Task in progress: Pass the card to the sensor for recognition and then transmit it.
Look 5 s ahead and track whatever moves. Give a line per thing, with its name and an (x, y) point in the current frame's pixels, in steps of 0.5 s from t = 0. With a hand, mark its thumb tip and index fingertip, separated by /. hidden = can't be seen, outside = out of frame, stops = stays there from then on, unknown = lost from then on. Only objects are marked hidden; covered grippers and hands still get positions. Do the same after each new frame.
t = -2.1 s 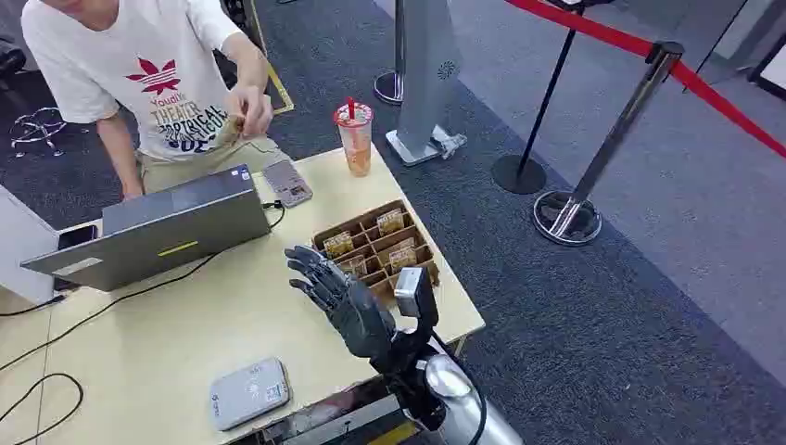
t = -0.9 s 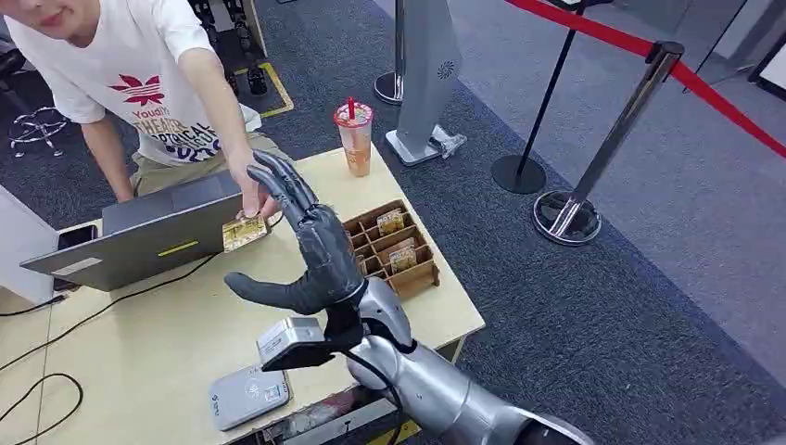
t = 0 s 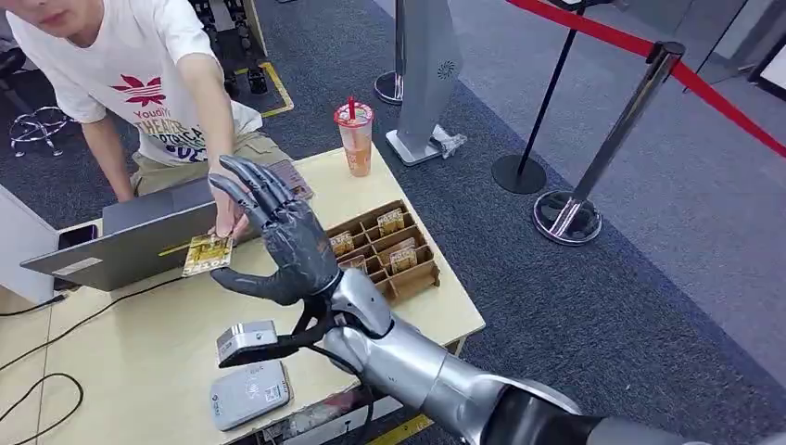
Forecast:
yellow picture card: (208, 254) (215, 250) (220, 241) (218, 255) (216, 289) (214, 337) (213, 376) (225, 384) (241, 384) (262, 371) (276, 366)
robot hand: (211, 273)/(210, 178) (221, 261)/(204, 203) (225, 242)/(217, 235) (222, 247)/(214, 239) (217, 271)/(209, 265) (211, 310)/(203, 304) (208, 348)/(198, 342) (221, 357)/(212, 350) (238, 360)/(230, 351) (259, 349)/(252, 342) (273, 345)/(267, 337)
human hand on the left: (133, 202)/(125, 210) (133, 202)/(125, 210) (134, 200)/(126, 210) (133, 200)/(126, 210) (133, 200)/(126, 210) (134, 199)/(127, 210) (135, 199)/(129, 210) (135, 199)/(129, 210) (135, 199)/(129, 210) (135, 199)/(129, 210) (146, 176)/(147, 188)
human hand on the right: (222, 235)/(233, 238) (230, 236)/(239, 240) (243, 205)/(269, 204) (228, 160)/(243, 169) (243, 146)/(256, 165) (277, 151)/(295, 181) (287, 155)/(305, 183) (287, 153)/(304, 171) (287, 149)/(301, 157) (267, 162)/(280, 166) (262, 165)/(275, 170)

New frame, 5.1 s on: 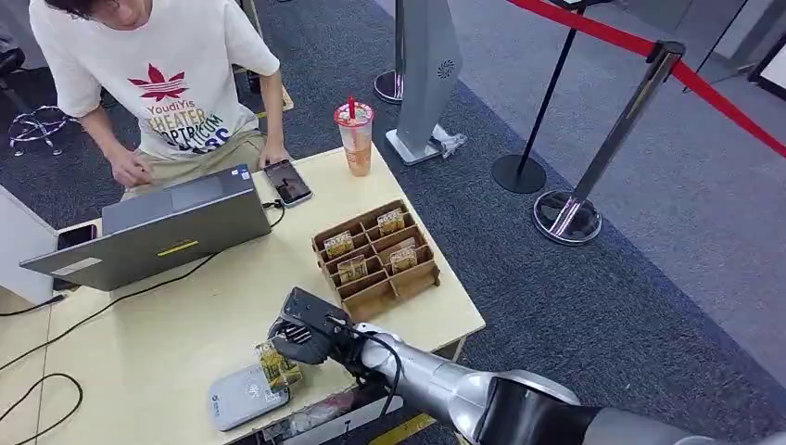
yellow picture card: (279, 365) (268, 377) (263, 384) (274, 384) (272, 371) (271, 316) (265, 228) (256, 165) (248, 149) (248, 162) (219, 98)
robot hand: (275, 344)/(269, 337) (262, 355)/(257, 348) (258, 361)/(252, 355) (269, 363)/(263, 356) (268, 350)/(262, 343) (274, 293)/(267, 285) (275, 203)/(268, 195) (266, 141)/(260, 133) (254, 125)/(248, 118) (258, 148)/(254, 138) (239, 192)/(258, 114)
human hand on the left: (149, 170)/(151, 182) (144, 48)/(162, 59) (118, 45)/(135, 59) (150, 130)/(156, 146) (153, 189)/(148, 201) stops
human hand on the right: (262, 165)/(275, 170) (260, 166)/(274, 170) (260, 166)/(274, 170) (254, 151)/(264, 156) (264, 123)/(277, 144) (262, 149)/(277, 159) (247, 148)/(263, 153) (234, 139)/(252, 149) (224, 163)/(244, 182) (226, 168)/(242, 192) (219, 97)/(226, 107)

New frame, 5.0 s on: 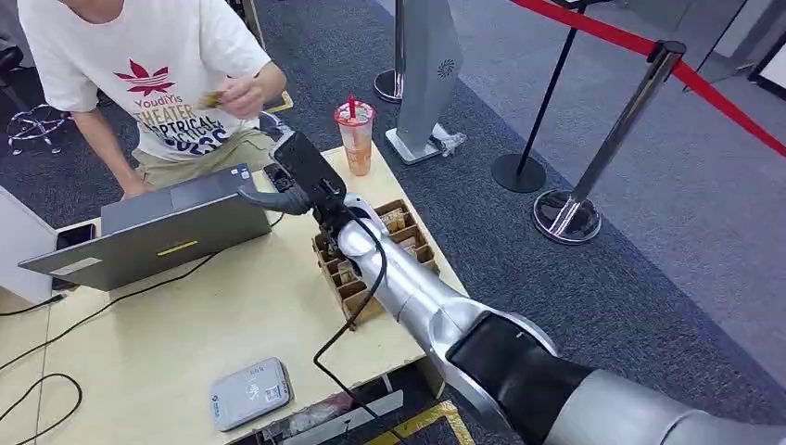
yellow picture card: (219, 98) (265, 124) (311, 150) (324, 168) stops
robot hand: (239, 192)/(258, 114) (282, 217)/(292, 150) (325, 242)/(326, 186) (355, 261)/(350, 220) (369, 271)/(359, 227) (377, 267)/(371, 230) (381, 263)/(376, 234) (388, 261)/(384, 232) (395, 261)/(394, 228) (400, 261)/(400, 226) (402, 261)/(401, 227)
human hand on the left: (154, 188)/(147, 200) (156, 188)/(148, 200) (158, 187)/(150, 199) (156, 187)/(150, 199) (154, 185)/(144, 196) (140, 191)/(127, 203) (125, 199)/(115, 212) stops
human hand on the right: (219, 97)/(226, 107) (261, 122)/(272, 125) (303, 146)/(318, 144) (273, 160)/(286, 162) (261, 160)/(271, 166) (275, 157)/(288, 164) (288, 156)/(299, 162) stops

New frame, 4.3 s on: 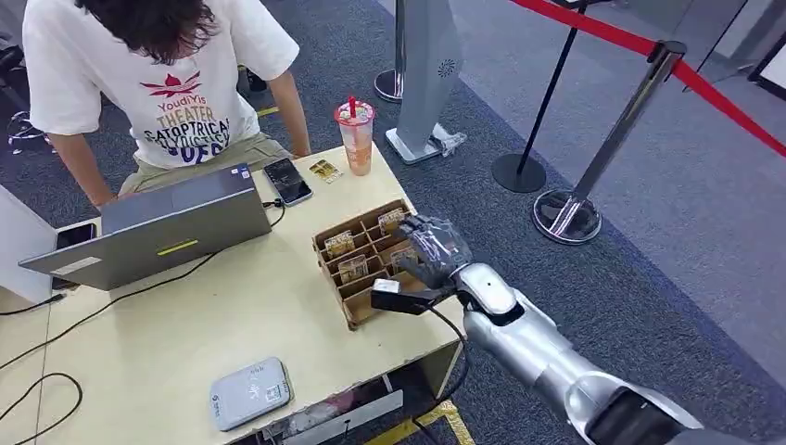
yellow picture card: (403, 258) (403, 258) (403, 258) (403, 258) (403, 258) (404, 259) (400, 256) (399, 225) (398, 194) (393, 172) hidden
wooden compartment organizer: (376, 259) (376, 259) (376, 259) (376, 259) (376, 259) (376, 259) (372, 253) (369, 247) (367, 241) stops
robot hand: (399, 261)/(399, 226) (401, 261)/(400, 227) (403, 262)/(401, 227) (404, 262)/(400, 229) (407, 262)/(403, 234) (407, 262)/(402, 246) (403, 258)/(398, 243) (402, 226)/(397, 213) (402, 194)/(396, 182) (397, 171)/(389, 155) (333, 141)/(327, 128)
human hand on the right: (290, 156)/(301, 162) (290, 156)/(301, 162) (290, 156)/(301, 162) (290, 156)/(301, 162) (290, 156)/(301, 162) (290, 156)/(301, 162) (290, 156)/(301, 162) (290, 156)/(301, 162) (290, 156)/(301, 162) (287, 155)/(298, 162) (281, 125)/(305, 137)

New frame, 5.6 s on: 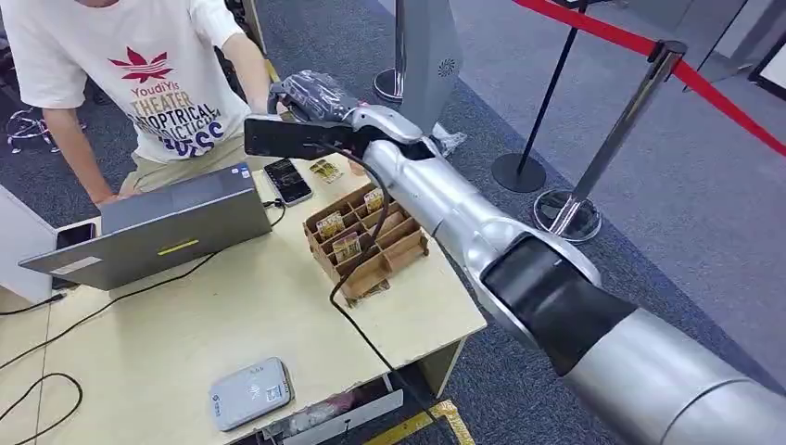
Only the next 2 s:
robot hand: (278, 117)/(270, 104) (273, 148)/(259, 87) (273, 170)/(285, 71) (303, 225)/(300, 147) (322, 258)/(308, 192)
human hand on the left: (138, 193)/(124, 207) (139, 192)/(126, 205) (154, 186)/(146, 197) (175, 176)/(175, 194) (188, 170)/(192, 192)
human hand on the right: (257, 119)/(273, 128) (257, 111)/(259, 123) (269, 156)/(278, 161) (265, 159)/(277, 163) (263, 161)/(276, 165)

